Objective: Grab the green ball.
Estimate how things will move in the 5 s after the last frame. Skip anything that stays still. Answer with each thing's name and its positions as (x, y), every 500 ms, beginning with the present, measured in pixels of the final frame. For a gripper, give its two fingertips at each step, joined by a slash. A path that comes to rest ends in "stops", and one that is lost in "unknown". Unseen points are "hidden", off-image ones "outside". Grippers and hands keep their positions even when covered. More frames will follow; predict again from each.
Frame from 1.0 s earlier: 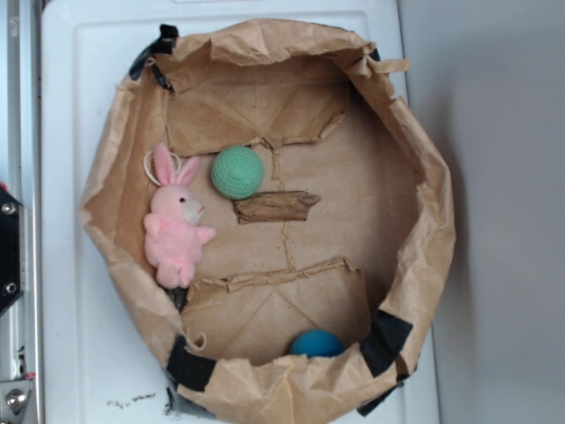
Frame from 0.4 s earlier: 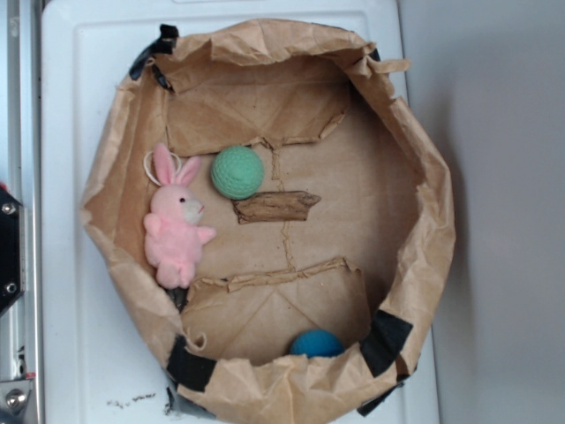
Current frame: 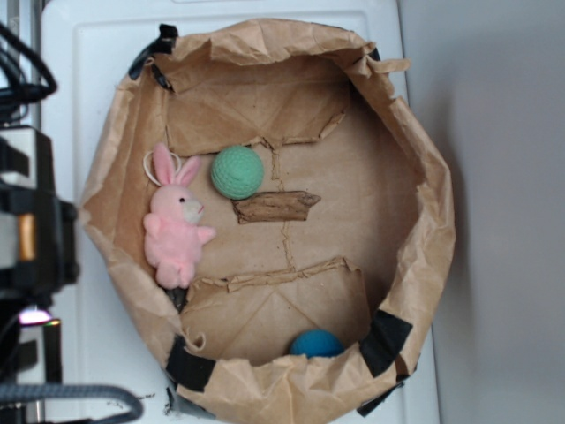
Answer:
black robot gripper: outside outside (137, 161)/(175, 334) (183, 158)/(219, 315) (195, 128)/(226, 253) (168, 112)/(201, 225) (180, 128)/(221, 250) (212, 146)/(256, 274) (322, 168)/(351, 296) (329, 127)/(363, 241) (305, 119)/(336, 230)

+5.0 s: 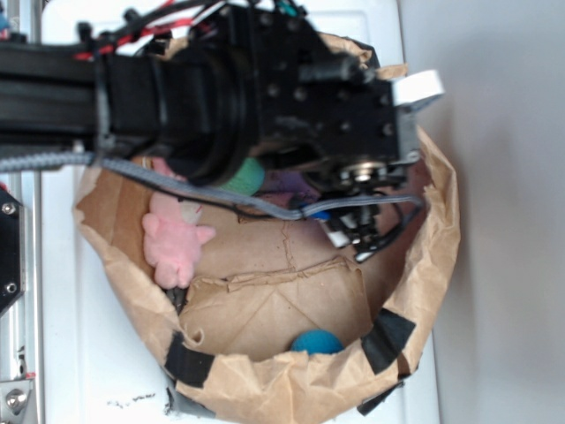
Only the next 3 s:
green textured ball: (237, 172) (237, 172) hidden hidden hidden hidden (194, 178)
black robot gripper: (305, 119)/(336, 230) (277, 124)/(307, 233) (261, 127)/(288, 227) (244, 130)/(268, 221) (228, 132)/(249, 215) (209, 139)/(230, 214) (191, 145)/(211, 212)

